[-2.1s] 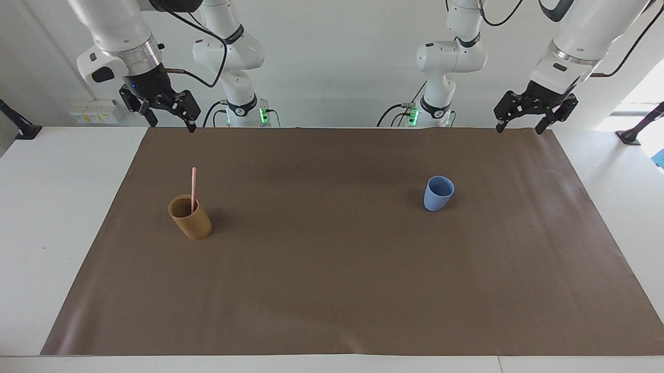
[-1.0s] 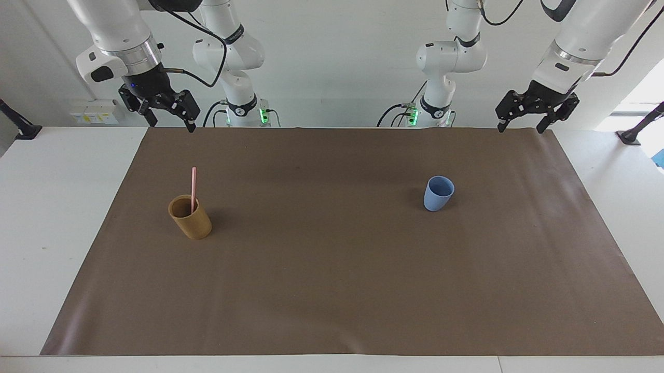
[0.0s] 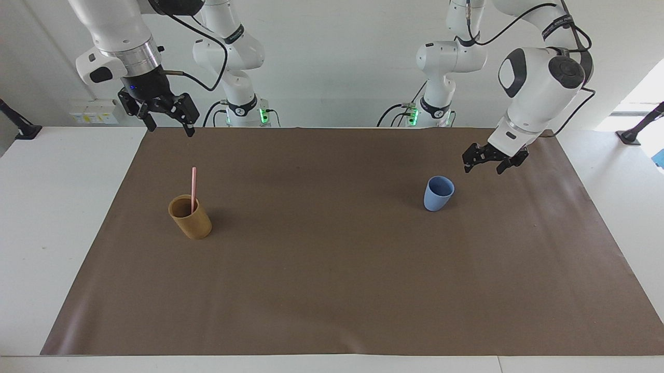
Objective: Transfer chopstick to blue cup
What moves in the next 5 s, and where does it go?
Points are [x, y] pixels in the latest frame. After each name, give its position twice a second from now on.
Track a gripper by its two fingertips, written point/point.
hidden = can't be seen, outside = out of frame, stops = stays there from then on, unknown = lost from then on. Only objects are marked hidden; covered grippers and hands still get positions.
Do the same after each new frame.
blue cup: [439, 194] [439, 194] [439, 194] [439, 194] [444, 196] [416, 195] [368, 194] [334, 201] [324, 205] stops
robot's left gripper: [468, 171]/[498, 172] [449, 183]/[477, 184] [438, 188]/[465, 189] [443, 195]/[459, 195] [455, 200]/[457, 200] [448, 195]/[450, 195] [373, 194]/[375, 193] [342, 198]/[343, 198] [335, 205]/[336, 205] [333, 204]/[334, 204] [326, 205]/[340, 202]
robot's right gripper: [154, 129]/[190, 134] [157, 128]/[192, 133] [158, 128]/[193, 133] [158, 128]/[193, 133] [159, 128]/[195, 132] [154, 127]/[191, 133] [157, 134]/[194, 140] [162, 138]/[197, 145] [172, 152]/[206, 157] [180, 170]/[209, 171] [182, 179]/[206, 180]

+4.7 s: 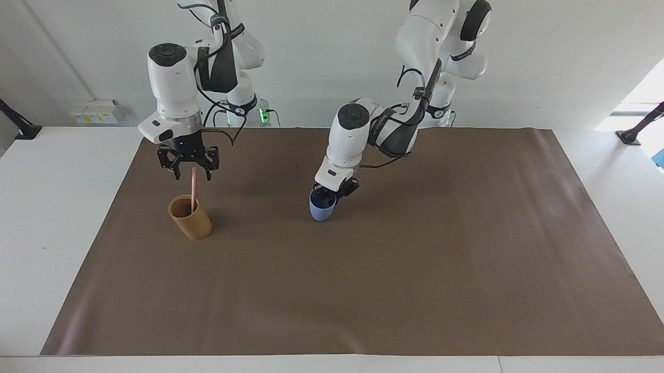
pink chopstick: [193, 198] [193, 198] [192, 198] [191, 199] [183, 188] [183, 171] [214, 158] [270, 151] [304, 153] [313, 165] [316, 175]
robot's left gripper: [331, 204]/[334, 203] [330, 202]/[355, 197] [402, 187]/[432, 182] [475, 159]/[508, 159] [510, 139]/[545, 138] [513, 128]/[550, 128] stops
robot's right gripper: [179, 177]/[208, 178] [184, 180]/[204, 180] [188, 180]/[197, 180] [189, 180]/[192, 180] [179, 163]/[183, 163] [169, 142]/[173, 142] [198, 130]/[201, 130] [269, 119]/[271, 120] [300, 126]/[302, 126] [304, 138]/[306, 138] [310, 149]/[313, 150]

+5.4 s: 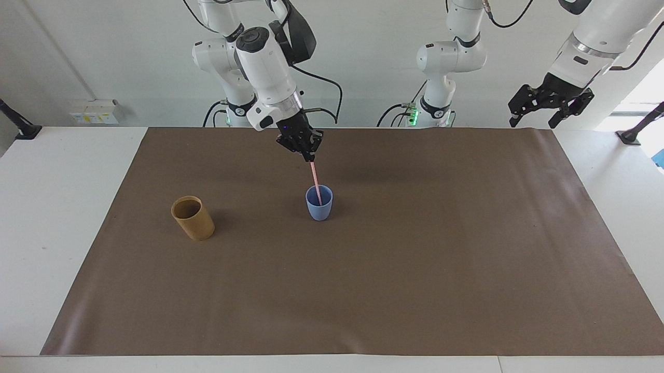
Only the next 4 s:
robot's right gripper: [309, 160]/[311, 160] [305, 159]/[316, 159] [274, 164]/[298, 163] [245, 145]/[278, 146] [248, 137]/[281, 138] [211, 135]/[248, 137] [175, 142]/[212, 148] [170, 134]/[206, 139] [172, 133]/[207, 138]

